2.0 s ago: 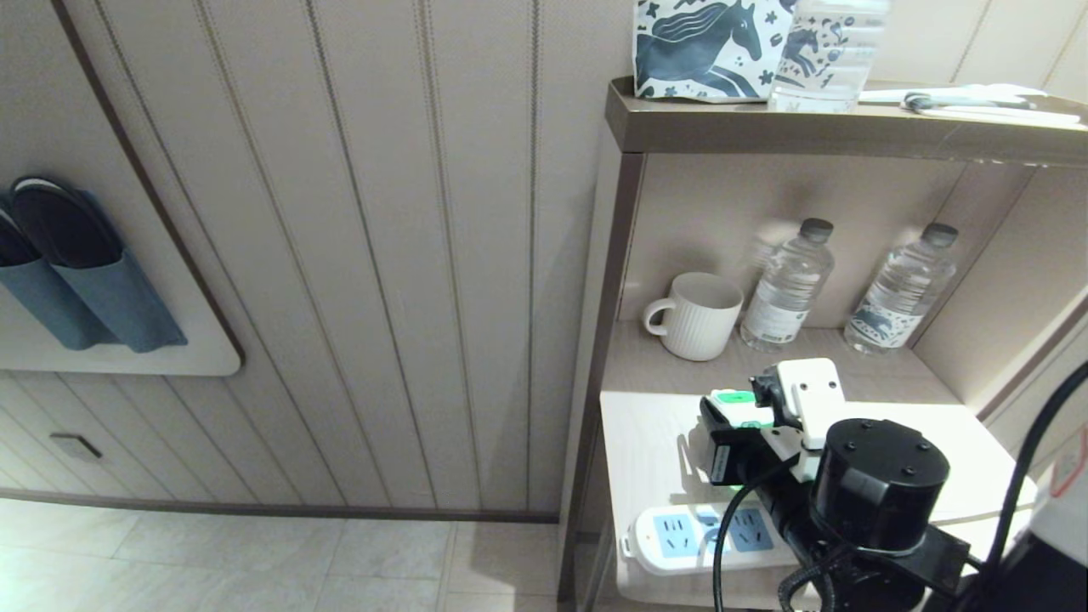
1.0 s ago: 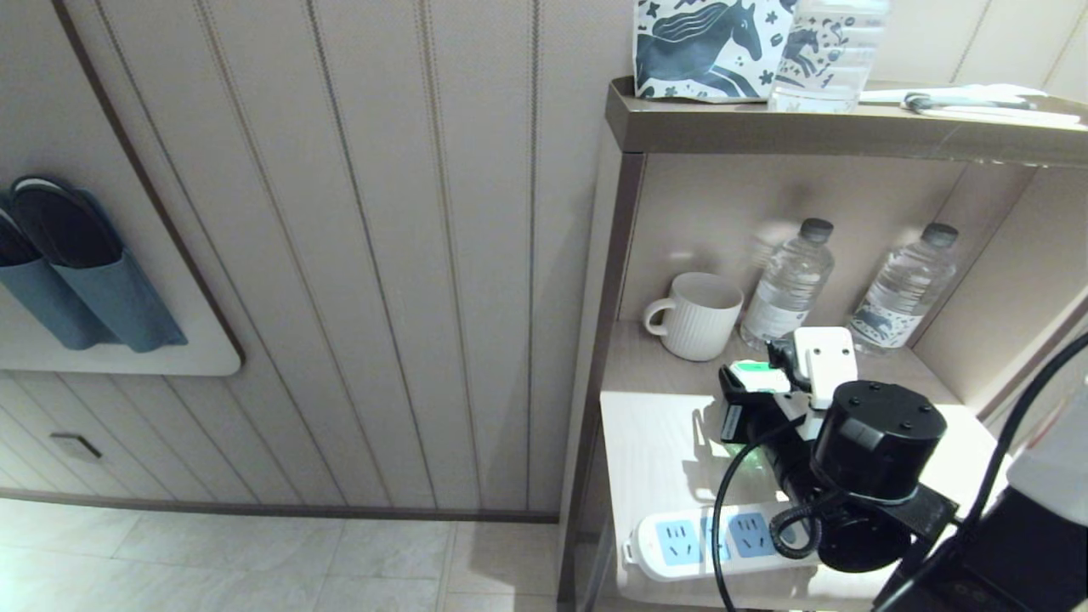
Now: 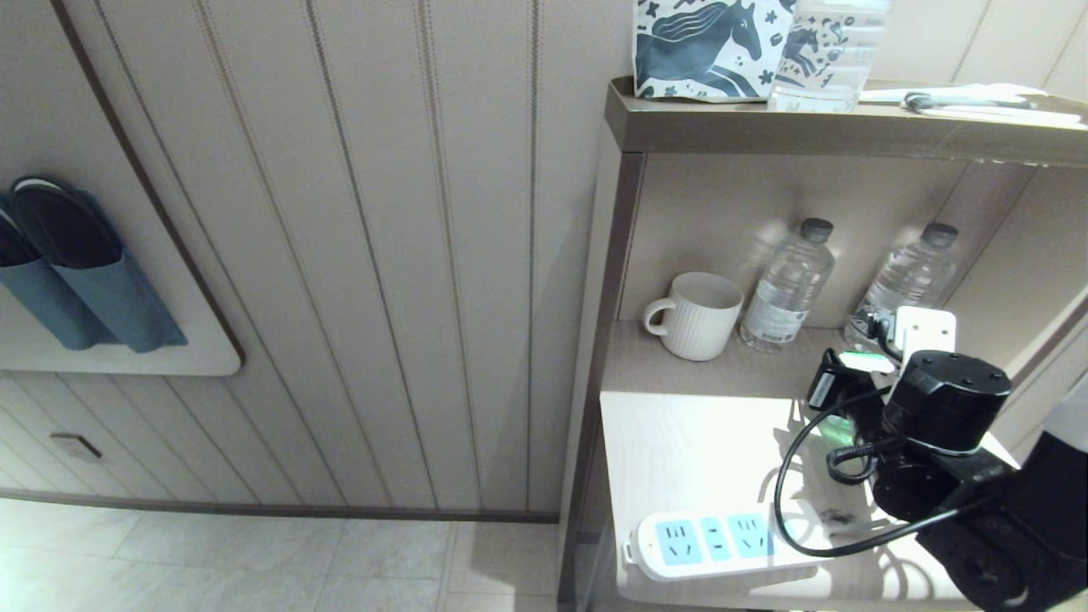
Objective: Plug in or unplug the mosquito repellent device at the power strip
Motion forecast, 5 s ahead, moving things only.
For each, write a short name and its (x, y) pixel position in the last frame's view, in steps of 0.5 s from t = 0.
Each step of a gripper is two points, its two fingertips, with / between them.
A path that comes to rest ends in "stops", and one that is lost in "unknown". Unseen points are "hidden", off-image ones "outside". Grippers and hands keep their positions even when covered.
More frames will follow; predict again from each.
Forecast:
robot's right gripper: (830, 356)/(882, 367) (836, 360)/(888, 371) (819, 366)/(870, 377) (819, 372)/(868, 385) (813, 382)/(861, 398) (814, 375)/(862, 392) stops

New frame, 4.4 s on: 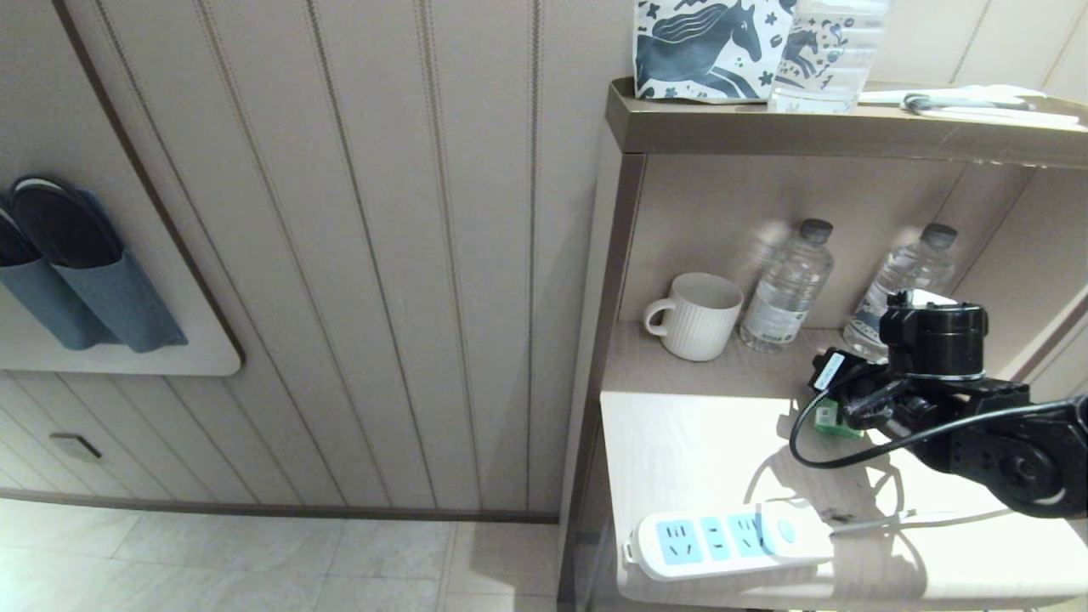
green and white mosquito repellent device: (848, 401) (849, 402) (850, 403) (851, 404) (854, 406) (857, 408) (871, 415) (899, 426) stops
robot's right gripper: (820, 374)/(865, 392) (820, 375)/(865, 392) (820, 376)/(865, 393) (822, 374)/(867, 392) (809, 370)/(879, 397) (806, 359)/(888, 390) (813, 344)/(901, 378) (842, 319)/(939, 357) (889, 327)/(964, 350) (1033, 402)/(1038, 403) outside

